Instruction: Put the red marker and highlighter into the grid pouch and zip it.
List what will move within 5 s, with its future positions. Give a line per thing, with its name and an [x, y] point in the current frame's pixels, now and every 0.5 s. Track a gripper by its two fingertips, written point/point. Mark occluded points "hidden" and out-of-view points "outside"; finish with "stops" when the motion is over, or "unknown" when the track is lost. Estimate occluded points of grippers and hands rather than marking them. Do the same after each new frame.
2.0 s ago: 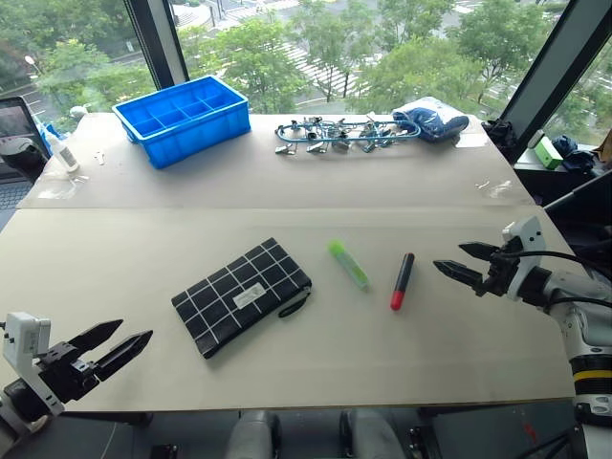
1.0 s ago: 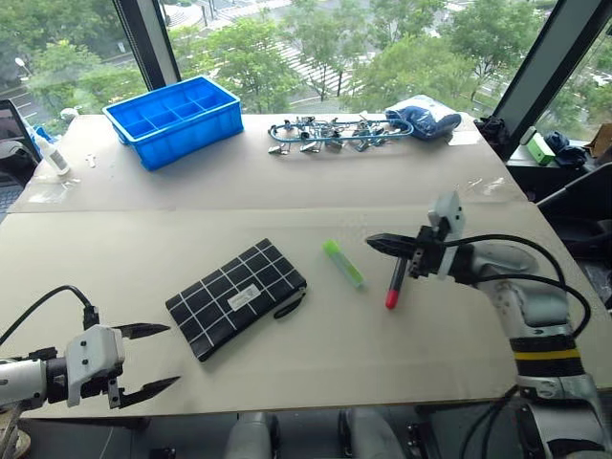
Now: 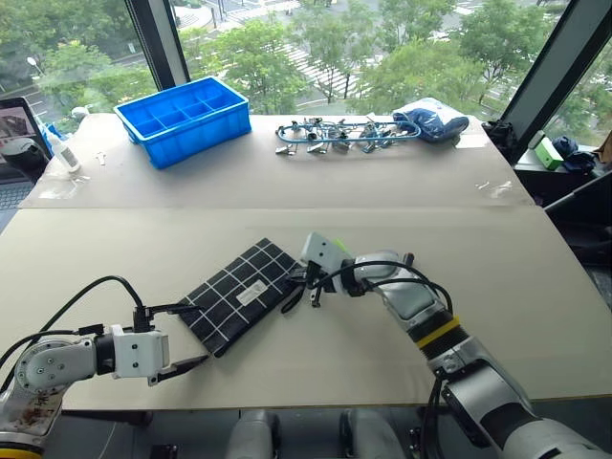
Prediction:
black grid-pattern zipper pouch: [242, 296] [244, 296] [244, 296] [244, 296] [244, 287] [244, 273] [241, 259] [251, 257] [256, 257] [262, 257] [269, 257]
left gripper: [202, 308]/[209, 356] [207, 306]/[214, 353] [223, 303]/[227, 352] [244, 303]/[247, 351] [248, 301]/[250, 335] [247, 294]/[248, 311] [244, 283]/[244, 289] [249, 275]/[250, 281] [254, 274]/[255, 280] [259, 276]/[260, 281] [263, 276]/[264, 281]
right gripper: [287, 276]/[285, 279] [291, 263]/[289, 266] [292, 256]/[291, 260] [293, 255]/[291, 259] [311, 240]/[306, 246] [342, 215]/[330, 223] [362, 235]/[346, 247] [334, 242]/[316, 256] [316, 240]/[305, 250] [295, 257]/[294, 261] [268, 266]/[266, 270]

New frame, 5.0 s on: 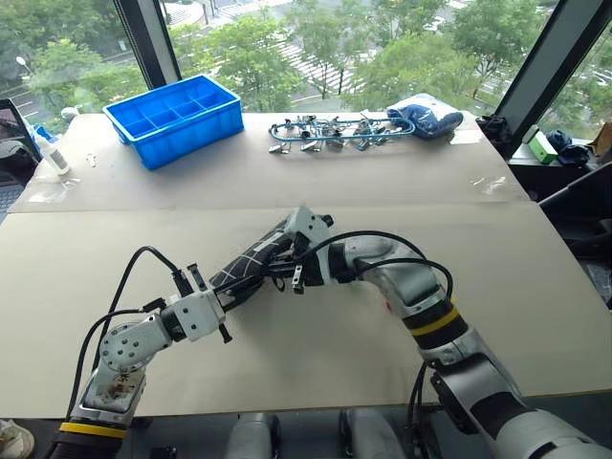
black grid-pattern zipper pouch: [269, 257] [270, 258] [272, 258] [268, 259] [263, 256] [269, 253] [274, 251] [279, 252] [282, 254] stops
black marker with red cap: [402, 281] [402, 281] [402, 281] [402, 281] [400, 280] [399, 279] [397, 278] [380, 259] [357, 237] [353, 236] [347, 248]
left gripper: [263, 276]/[264, 281] [265, 279]/[266, 284] [268, 281]/[269, 286] [263, 284]/[264, 288] [256, 277]/[257, 281] [258, 271]/[260, 276] [261, 265]/[263, 270] [262, 261]/[264, 266] stops
right gripper: [268, 266]/[266, 270] [289, 261]/[282, 273] [311, 255]/[297, 277] [398, 254]/[375, 265] [410, 261]/[388, 267] [403, 268]/[389, 273] [395, 274]/[389, 278] [381, 254]/[376, 261] [361, 230]/[359, 240] [359, 228]/[357, 240] [352, 240]/[351, 251]

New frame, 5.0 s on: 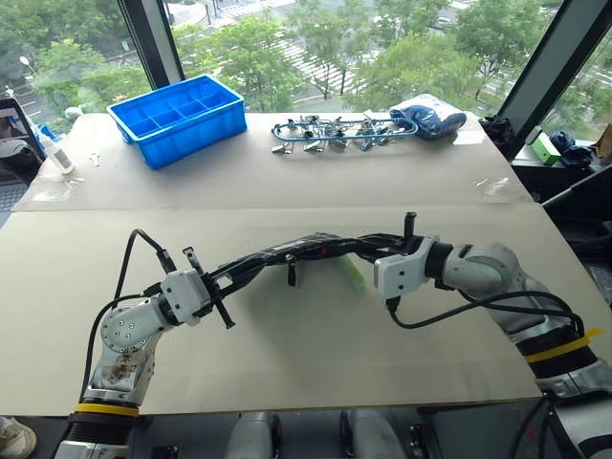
black grid-pattern zipper pouch: [285, 255] [287, 254] [288, 251] [290, 253] [287, 256] [288, 257] [289, 257] [290, 257] [290, 258] [293, 257] [297, 262]
green highlighter: [348, 265] hidden [348, 265] [348, 265] [348, 265] [348, 265] [358, 256] [374, 242] [368, 240] [349, 252] [339, 260]
left gripper: [263, 259]/[265, 264] [269, 260]/[271, 265] [269, 261]/[271, 266] [269, 261]/[271, 266] [267, 264]/[269, 269] [268, 266]/[270, 270] [269, 265]/[271, 270] [270, 264]/[272, 268] [271, 263]/[273, 268] [275, 262]/[277, 267] [281, 267]/[282, 272]
right gripper: [352, 240]/[351, 251] [315, 242]/[314, 252] [309, 229]/[307, 254] [354, 231]/[350, 254] [369, 260]/[358, 276] [357, 268]/[348, 283] [365, 257]/[359, 272] [389, 237]/[385, 254] [385, 228]/[383, 248] [366, 238]/[365, 257] [334, 247]/[333, 269]

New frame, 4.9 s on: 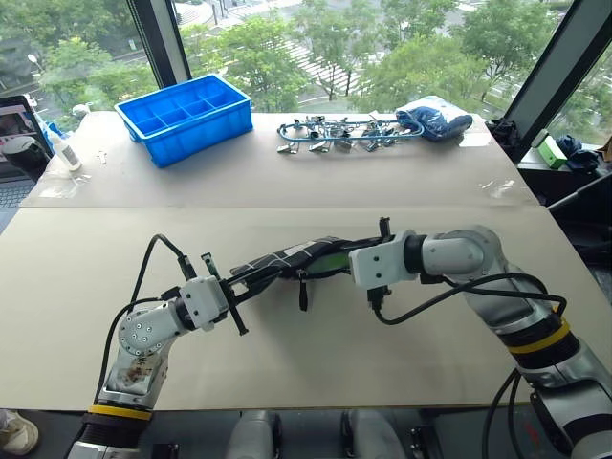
black grid-pattern zipper pouch: [297, 262] [297, 260] [295, 259] [295, 259] [297, 258] [297, 258] [301, 258] [302, 256] [297, 262] [280, 265] [296, 283]
left gripper: [280, 267]/[282, 272] [282, 270]/[284, 274] [280, 272]/[282, 277] [280, 271]/[282, 276] [281, 270]/[283, 274] [281, 270]/[283, 274] [282, 271]/[284, 275] [283, 272]/[285, 276] [280, 280]/[281, 285] [263, 290]/[263, 295] [271, 306]/[270, 312]
right gripper: [338, 248]/[338, 268] [315, 244]/[314, 273] [358, 277]/[354, 304] [331, 282]/[319, 306] [304, 275]/[294, 292] [309, 279]/[306, 285] [367, 261]/[365, 265] [375, 248]/[369, 253] [400, 235]/[385, 250] [402, 244]/[388, 261] [402, 249]/[388, 266]

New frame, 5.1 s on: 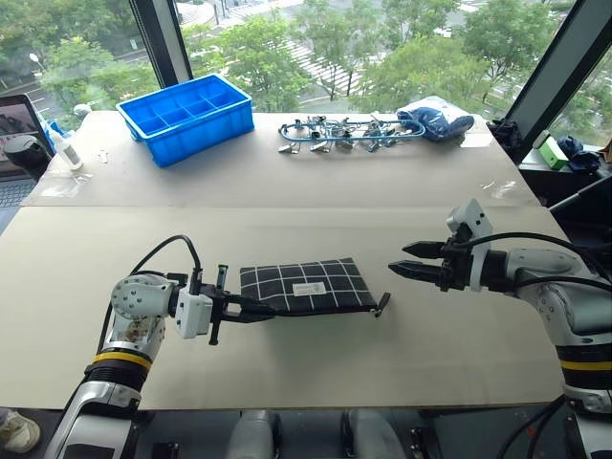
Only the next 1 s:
left gripper: [275, 310]/[274, 316] [273, 270]/[267, 317] [205, 281]/[221, 306]
right gripper: [402, 250]/[387, 266] [403, 251]/[388, 268] [419, 252]/[404, 270]

